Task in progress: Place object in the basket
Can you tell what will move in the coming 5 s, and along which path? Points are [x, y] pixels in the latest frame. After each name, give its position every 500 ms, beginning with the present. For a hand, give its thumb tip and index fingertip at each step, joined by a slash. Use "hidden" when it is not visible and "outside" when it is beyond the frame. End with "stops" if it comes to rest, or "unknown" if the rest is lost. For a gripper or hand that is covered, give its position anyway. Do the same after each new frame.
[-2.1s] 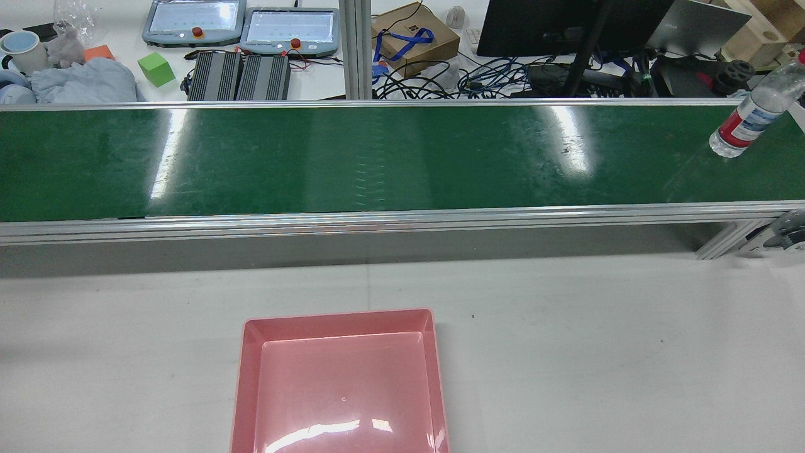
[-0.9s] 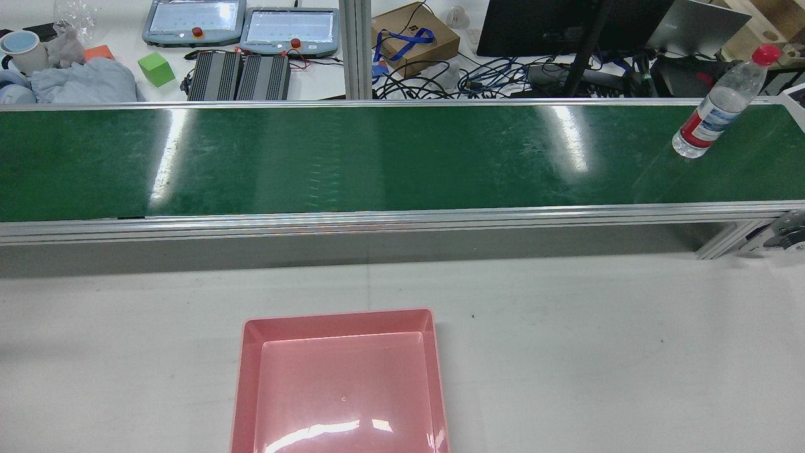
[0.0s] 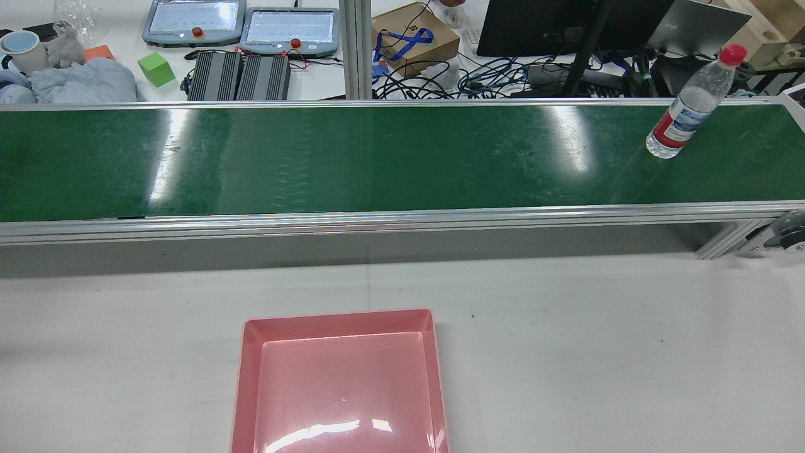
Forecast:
clear water bottle with red cap: [692, 104] [674, 104] [656, 104] [639, 104] [621, 104] [602, 104] [584, 104] [566, 104] [547, 104] [528, 104] [510, 104]

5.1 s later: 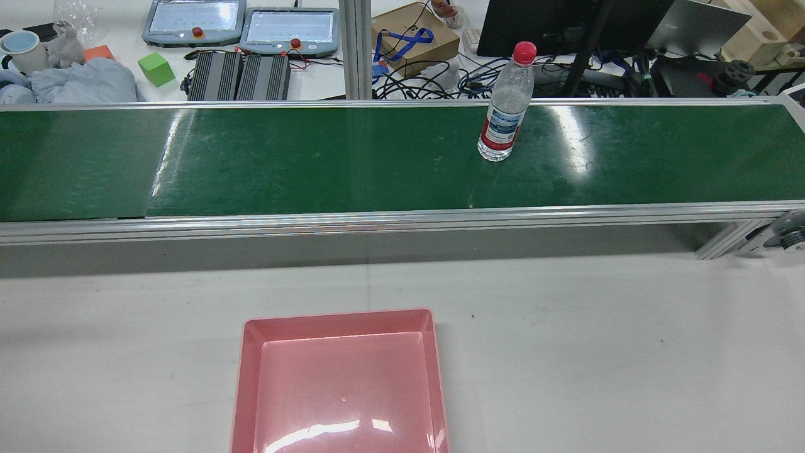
clear water bottle with red cap: [507, 104] [488, 104] [468, 104] [449, 104] [430, 104] [411, 104] [391, 104] [371, 104] [351, 104] [330, 104] [311, 104]
five-fingered robot hand: outside outside outside outside [58, 145]/[93, 59] [62, 145]/[98, 60] [63, 145]/[96, 64] [57, 136]/[80, 59] [49, 123]/[60, 46] [64, 127]/[66, 51] [102, 135]/[99, 65]

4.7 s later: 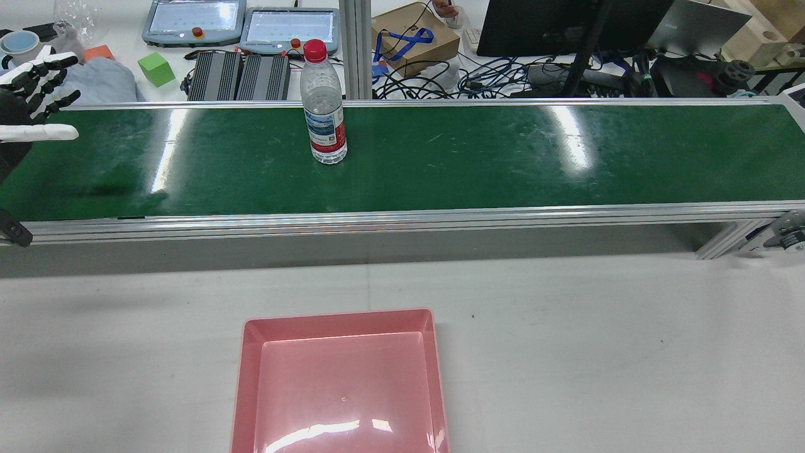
clear water bottle with red cap: [322, 104] [303, 104] [283, 104] [263, 104] [242, 104] [221, 104] [200, 104] [180, 104] [173, 101] [156, 86] [120, 88]
five-fingered robot hand: [77, 133]/[77, 58] [121, 136]/[116, 70] [128, 134]/[125, 65] [136, 133]/[135, 59] [144, 131]/[145, 54] [162, 131]/[157, 60] [180, 131]/[169, 65] [197, 130]/[194, 64] [205, 120]/[203, 82] [180, 107]/[187, 85] [138, 117]/[153, 102]

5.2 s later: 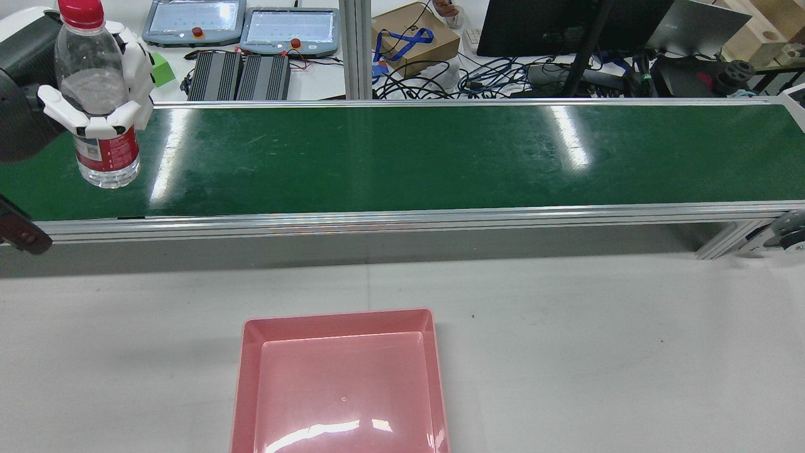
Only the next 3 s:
clear water bottle with red cap: [98, 94] [154, 208] [217, 270] [254, 317] [254, 328] [292, 343] [324, 344]
five-fingered robot hand: [114, 130]/[132, 113] [165, 256]/[178, 243] [227, 316]/[240, 305] [269, 361]/[282, 347] [273, 370]/[285, 352] [234, 364]/[293, 316] [189, 361]/[287, 277]

